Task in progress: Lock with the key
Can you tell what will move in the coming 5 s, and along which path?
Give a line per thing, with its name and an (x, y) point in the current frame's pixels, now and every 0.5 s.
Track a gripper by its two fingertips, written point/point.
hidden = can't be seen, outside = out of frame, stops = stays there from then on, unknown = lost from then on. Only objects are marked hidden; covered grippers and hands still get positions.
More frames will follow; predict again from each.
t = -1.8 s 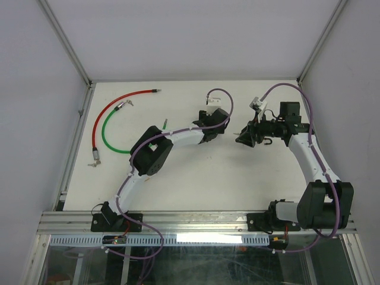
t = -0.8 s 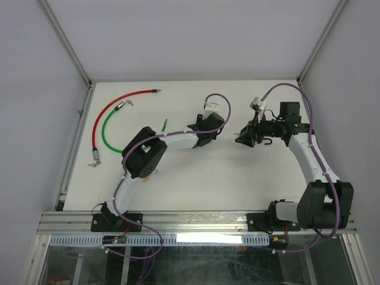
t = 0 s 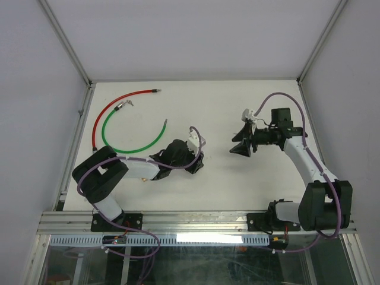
robot's left gripper: (197, 158)/(203, 165) (208, 166)/(210, 174) (212, 171)/(212, 180) (214, 169)/(213, 178) (214, 169)/(213, 178) (214, 169)/(213, 178) (214, 168)/(213, 177) (214, 168)/(214, 176) (213, 166)/(214, 175) (206, 159)/(210, 172) (196, 150)/(204, 165)
robot's right gripper: (230, 150)/(232, 140) (226, 170)/(225, 154) (224, 169)/(222, 156) (222, 171)/(220, 162) (222, 170)/(220, 164) (221, 172)/(220, 168) (220, 169)/(220, 169) stops

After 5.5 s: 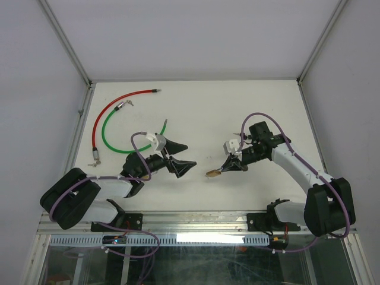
large brass padlock: (216, 172) (216, 173) (215, 174) (215, 174) (214, 175) (215, 174) (215, 174) (213, 175) (210, 175) (208, 174) (206, 173)
robot's left gripper: (187, 146)/(196, 162) (190, 149)/(196, 167) (195, 157)/(200, 171) (202, 172)/(204, 192) (204, 166)/(207, 180) (211, 168)/(212, 178) (212, 171)/(213, 178) (211, 175)/(211, 176) (206, 176)/(206, 178) (203, 175)/(204, 177) (202, 174)/(203, 176)
robot's right gripper: (221, 170)/(221, 169) (221, 170)/(221, 170) (221, 171)/(221, 171) (220, 171)/(220, 171) (220, 172)/(219, 172) (218, 172)/(218, 172) (218, 172)/(217, 172) (216, 173)/(216, 173) (210, 176)/(210, 175) (207, 175)/(207, 174) (205, 174)/(205, 174)

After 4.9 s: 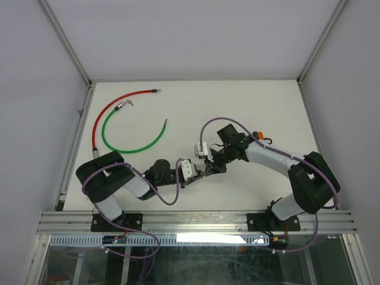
large brass padlock: (205, 173) (207, 173) (206, 172) (206, 172) (205, 172) (204, 172) (203, 171) (201, 172) (200, 174) (198, 174) (196, 176)
robot's left gripper: (202, 174)/(203, 176) (203, 174)/(204, 176) (202, 174)/(203, 176) (202, 174)/(202, 176) (201, 173)/(201, 175) (200, 173)/(201, 176) (198, 173)/(199, 175) (198, 173)/(199, 175) (196, 175)/(196, 177) stops
robot's right gripper: (205, 174)/(205, 174) (207, 173)/(207, 173) (207, 172)/(207, 172) (207, 172)/(206, 171) (206, 171)/(206, 170) (205, 171)/(205, 170) (203, 170)/(203, 170) (202, 171)/(202, 171) (200, 174)/(200, 174) (198, 176)/(198, 175) (196, 178)/(195, 178)

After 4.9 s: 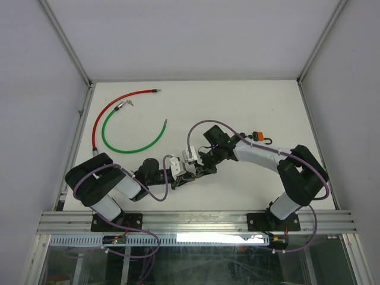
large brass padlock: (196, 176) (194, 176) (202, 174) (210, 165) (220, 158) (224, 156) stops
small silver key: hidden hidden (198, 178) (202, 169) (211, 160) (214, 157) (214, 154) stops
robot's left gripper: (194, 176)/(195, 178) (193, 176)/(193, 179) (191, 159)/(198, 175) (185, 149)/(194, 165) (184, 150)/(192, 163) (190, 156)/(196, 164) (194, 150)/(202, 154) (201, 151)/(208, 155) (207, 154)/(212, 160) (213, 152)/(216, 156) (215, 153)/(216, 155)
robot's right gripper: (196, 178)/(196, 178) (194, 178)/(194, 177) (203, 178)/(203, 178) (214, 164)/(214, 164) (222, 155)/(222, 155) (230, 155)/(230, 155) (229, 152)/(229, 152) stops

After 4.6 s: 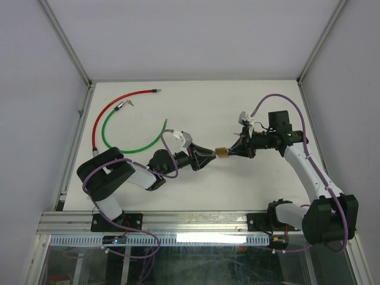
large brass padlock: (224, 153) (224, 153) (224, 155) (224, 156) (224, 156) (224, 156) (224, 155) (224, 152) (222, 149) (206, 129) (198, 120)
small silver key: (215, 153) (215, 154) (210, 157) (203, 161) (198, 154) (194, 138) (190, 121) (187, 115) stops
robot's left gripper: (213, 152)/(216, 156) (215, 153)/(216, 155) (213, 156)/(214, 157) (198, 164)/(198, 164) (194, 159)/(194, 160) (190, 144)/(190, 144) (186, 119)/(187, 119) (184, 117)/(188, 116) (171, 126)/(183, 122) (169, 122)/(181, 122) (158, 125)/(175, 130)
robot's right gripper: (228, 152)/(228, 151) (228, 152)/(228, 152) (228, 152)/(228, 152) (229, 156)/(229, 156) (229, 155)/(229, 155) (229, 154)/(229, 154) (229, 153)/(229, 153) (229, 153)/(229, 153) (226, 149)/(226, 149) (209, 126)/(209, 126) (200, 118)/(201, 118)

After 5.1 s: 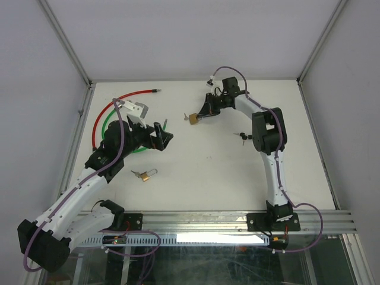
robot's left gripper: (154, 128)/(172, 134) (152, 128)/(170, 135) (152, 128)/(170, 136) (153, 129)/(171, 137) (151, 128)/(168, 136) (149, 129)/(166, 136) (147, 128)/(164, 134) (149, 128)/(165, 134) stops
robot's right gripper: (198, 117)/(199, 117) (196, 112)/(202, 111) (206, 114)/(212, 110) (226, 128)/(232, 121) (241, 139)/(247, 130) (241, 140)/(247, 131) (242, 141)/(247, 134) (245, 141)/(251, 134) (247, 142)/(261, 132) (252, 134)/(268, 126) (253, 133)/(267, 133)

